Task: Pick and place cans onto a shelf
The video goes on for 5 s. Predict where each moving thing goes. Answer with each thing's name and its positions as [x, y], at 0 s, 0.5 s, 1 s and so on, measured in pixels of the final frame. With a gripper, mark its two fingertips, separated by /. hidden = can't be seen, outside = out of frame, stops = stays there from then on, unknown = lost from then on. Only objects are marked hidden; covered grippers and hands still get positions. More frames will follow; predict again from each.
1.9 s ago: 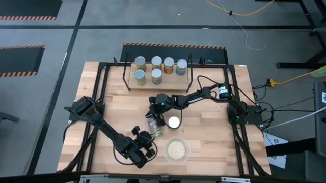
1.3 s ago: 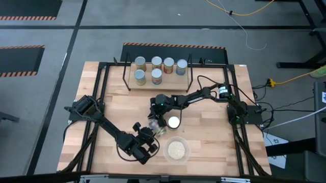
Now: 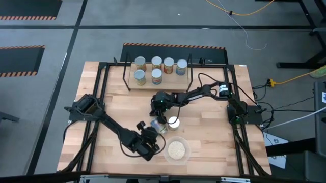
robot's left gripper: [156, 131]/[158, 135] [154, 124]/[156, 128] [152, 120]/[155, 124] [154, 120]/[156, 123] [161, 129]/[163, 133] [162, 130]/[164, 134] [162, 130]/[164, 134] [159, 129]/[161, 133] stops
robot's right gripper: [150, 116]/[150, 114] [151, 117]/[151, 115] [153, 116]/[152, 115] [157, 116]/[157, 114] [159, 116]/[159, 115] stops

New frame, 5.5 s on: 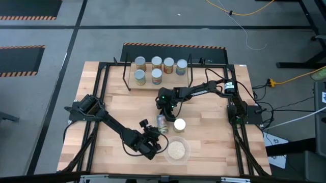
robot's left gripper: [159, 128]/[161, 132] [159, 126]/[161, 130] [160, 127]/[161, 128] [160, 127]/[160, 128] [160, 126]/[160, 127] [159, 123]/[159, 123] [159, 122]/[160, 122] [160, 121]/[161, 124] [162, 116]/[163, 120] [157, 125]/[156, 129] [155, 128]/[154, 132]
robot's right gripper: [160, 118]/[160, 117] [160, 118]/[160, 117] [160, 118]/[160, 117] [160, 118]/[160, 117] [160, 119]/[160, 117] [160, 118]/[160, 117] [160, 118]/[160, 117] [163, 116]/[163, 115] [172, 112]/[172, 111] [184, 131]/[183, 130] [188, 141]/[187, 140]

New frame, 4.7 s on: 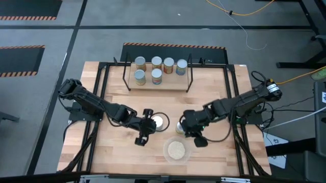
blue and green labeled can: [158, 124] [158, 124] [158, 124] [158, 123] [159, 122] [160, 120] [162, 119] [166, 112] [172, 93] [171, 78] [170, 77]
robot's left gripper: [156, 128]/[154, 133] [156, 127]/[154, 131] [157, 125]/[156, 129] [157, 124]/[156, 128] [157, 123]/[156, 126] [158, 124]/[158, 125] [160, 124]/[160, 124] [167, 116]/[167, 116] [173, 96]/[173, 96] [172, 79]/[172, 79] [171, 78]/[171, 78]
robot's right gripper: [186, 137]/[185, 135] [189, 142]/[188, 140] [189, 142]/[188, 140] [189, 142]/[188, 140] [189, 142]/[188, 140] [189, 142]/[188, 140] [190, 142]/[189, 140] [192, 136]/[191, 134] [193, 123]/[192, 121] stops

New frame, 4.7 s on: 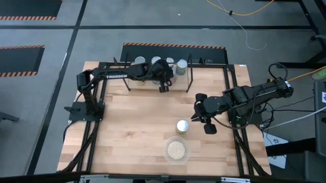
robot's left gripper: [172, 77]/[172, 77] [171, 79]/[171, 79] [171, 79]/[171, 79] [171, 79]/[171, 79] [170, 79]/[170, 79] [169, 79]/[169, 79] [170, 78]/[170, 79] [171, 79]/[171, 81] [169, 90]/[170, 93] [156, 110]/[156, 114] [150, 120]/[150, 123]

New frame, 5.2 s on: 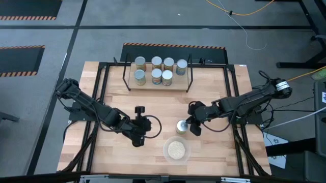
robot's left gripper: [152, 124]/[152, 127] [157, 129]/[157, 132] stops
robot's right gripper: [186, 123]/[186, 121] [185, 124]/[185, 122] [185, 124]/[185, 122] [185, 123]/[185, 123] [184, 118]/[184, 118] [181, 110]/[181, 110] [175, 115]/[175, 115] [173, 121]/[173, 117] [183, 133]/[183, 128] [183, 126]/[184, 121] [183, 127]/[184, 123]

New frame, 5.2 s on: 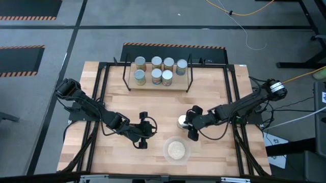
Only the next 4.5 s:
yellow labeled can: [183, 122] [184, 121] [185, 120] [185, 119] [185, 119] [185, 118] [185, 118] [184, 117] [181, 113] [176, 105]
robot's right gripper: [183, 128]/[184, 123] [183, 125]/[184, 120] [186, 125]/[186, 120] [186, 124]/[186, 119] [178, 122]/[179, 117] [180, 122]/[182, 117] [182, 121]/[183, 118] [183, 120]/[183, 120] [181, 120]/[181, 120] [177, 109]/[177, 109]

